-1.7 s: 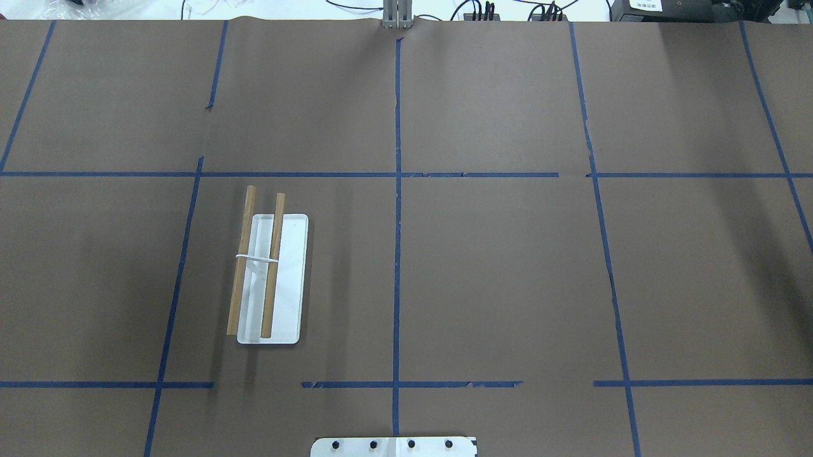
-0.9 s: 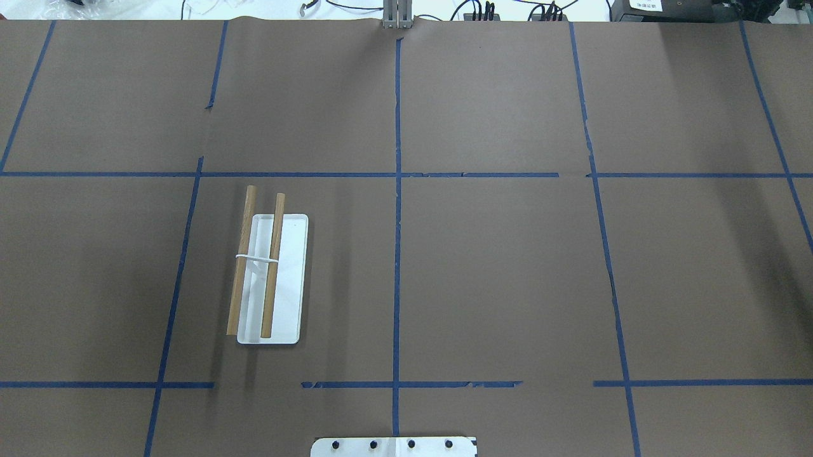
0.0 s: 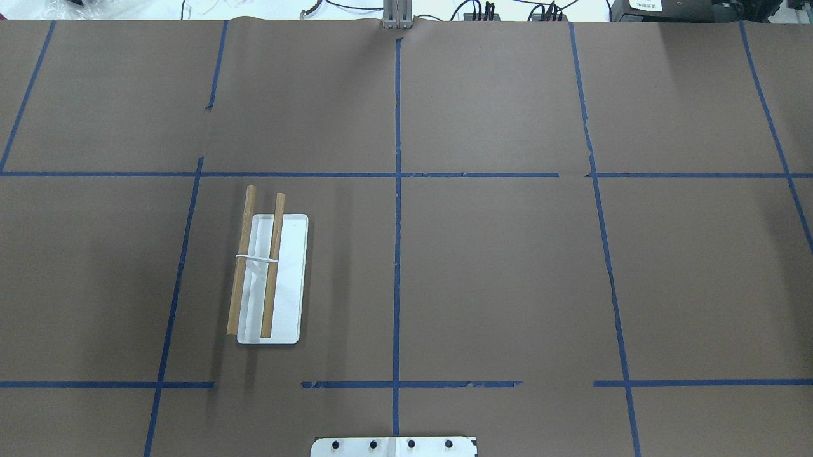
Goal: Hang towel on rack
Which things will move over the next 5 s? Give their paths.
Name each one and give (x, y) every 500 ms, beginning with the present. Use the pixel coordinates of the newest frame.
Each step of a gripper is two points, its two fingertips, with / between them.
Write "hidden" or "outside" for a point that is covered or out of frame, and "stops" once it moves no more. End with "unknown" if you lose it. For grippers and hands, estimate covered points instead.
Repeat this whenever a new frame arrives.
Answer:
purple towel: hidden hidden hidden hidden hidden hidden (743, 162) (587, 140) (463, 161) (384, 182) (360, 203)
robot's left gripper: outside outside outside outside outside outside outside outside/(20, 78) (129, 116)/(167, 95) (223, 153)/(261, 125) (292, 151)/(330, 111)
robot's right gripper: outside outside outside outside outside outside (791, 108)/(791, 108) (593, 87)/(593, 87) (452, 103)/(452, 103) (380, 119)/(380, 120) (355, 149)/(355, 149)

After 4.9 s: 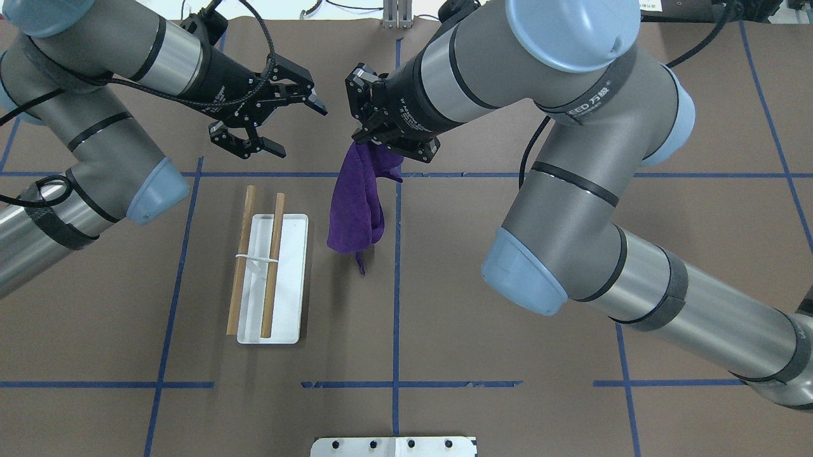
purple towel: (360, 201) (360, 209) (360, 217) (361, 225) (361, 226) (363, 227) (366, 228) (337, 228) (249, 232) (254, 240) (266, 243)
robot's left gripper: (283, 151)/(322, 114) (302, 155)/(340, 113) (315, 166)/(354, 123) (333, 172)/(369, 134) (346, 188)/(380, 155) (366, 185)/(370, 181) (367, 184)/(368, 183) (310, 201)/(311, 200) (200, 202)/(201, 202) (154, 215)/(155, 216) (114, 200)/(138, 205)
robot's right gripper: (360, 138)/(360, 138) (347, 169)/(348, 169) (351, 175)/(352, 175) (353, 177)/(354, 177) (354, 177)/(354, 177) (355, 177)/(355, 177) (376, 183)/(385, 184) (479, 174)/(524, 183) (539, 153)/(590, 169) (559, 147)/(609, 163) (604, 147)/(654, 165)

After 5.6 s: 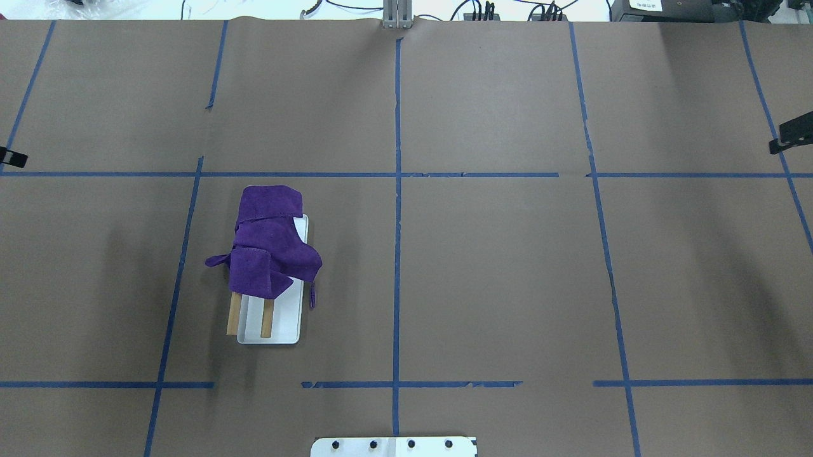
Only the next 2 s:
robot's left gripper: outside/(28, 163) outside outside outside outside
robot's right gripper: (771, 149)/outside outside outside outside outside

